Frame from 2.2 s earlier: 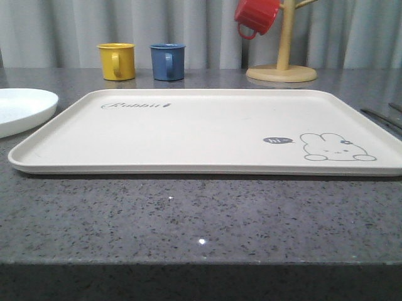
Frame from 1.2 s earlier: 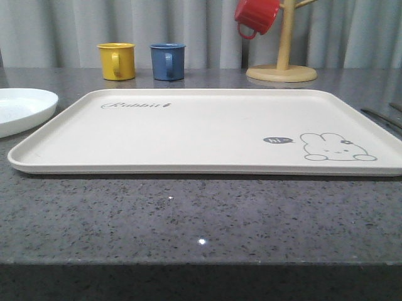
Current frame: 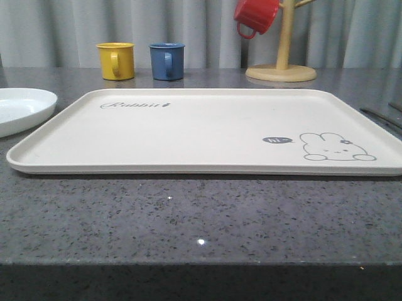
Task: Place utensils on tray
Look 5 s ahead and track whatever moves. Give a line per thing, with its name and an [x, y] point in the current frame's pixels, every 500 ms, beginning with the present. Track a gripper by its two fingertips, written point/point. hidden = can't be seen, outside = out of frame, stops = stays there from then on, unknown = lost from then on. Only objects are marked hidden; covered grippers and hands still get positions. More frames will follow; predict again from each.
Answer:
white plate: [25, 111] [27, 111] [36, 51] [133, 87] [154, 122] [154, 127] stops
metal fork: [383, 118] [383, 118] [383, 118] [383, 118] [383, 118] [383, 118] [383, 118] [383, 118] [383, 118] [383, 117] [383, 103]
robot's left gripper: outside outside outside [72, 54]/[73, 54] [94, 96]/[101, 94] [80, 43]/[101, 38] outside outside outside stops

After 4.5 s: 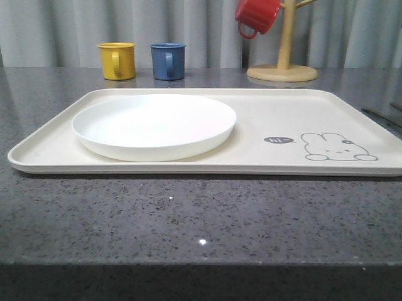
metal fork: [383, 118] [383, 104] [383, 90] [383, 76] [336, 74] [292, 127] [278, 134] stops
robot's right gripper: outside outside outside outside [327, 59]/[334, 60] [280, 120]/[286, 121] [265, 120]/[286, 124] [339, 50]/[371, 48] outside outside outside

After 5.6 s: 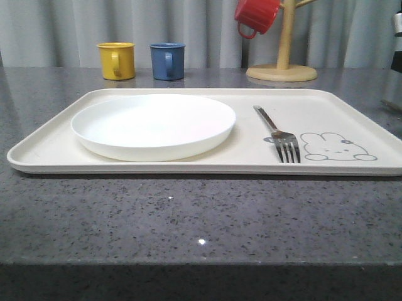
pair of metal chopsticks: [393, 105] [363, 115] [334, 125] [311, 133] stops
metal spoon: hidden hidden hidden hidden hidden hidden hidden hidden hidden [366, 74] [354, 112]
robot's right gripper: outside [354, 94]/[368, 97] [318, 126]/[331, 130] [310, 112]/[338, 121] outside outside outside outside outside [398, 84]/outside [346, 120]/[352, 122]

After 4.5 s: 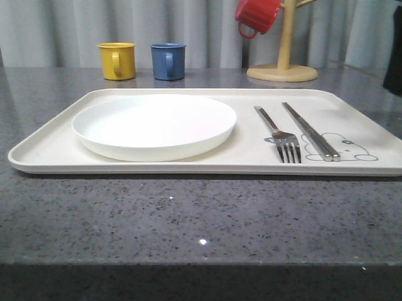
metal spoon: [367, 72] [355, 110] [347, 132] stops
robot's right gripper: outside [347, 119]/[352, 121] [333, 119]/[353, 124] [397, 20]/outside outside outside outside outside outside outside outside

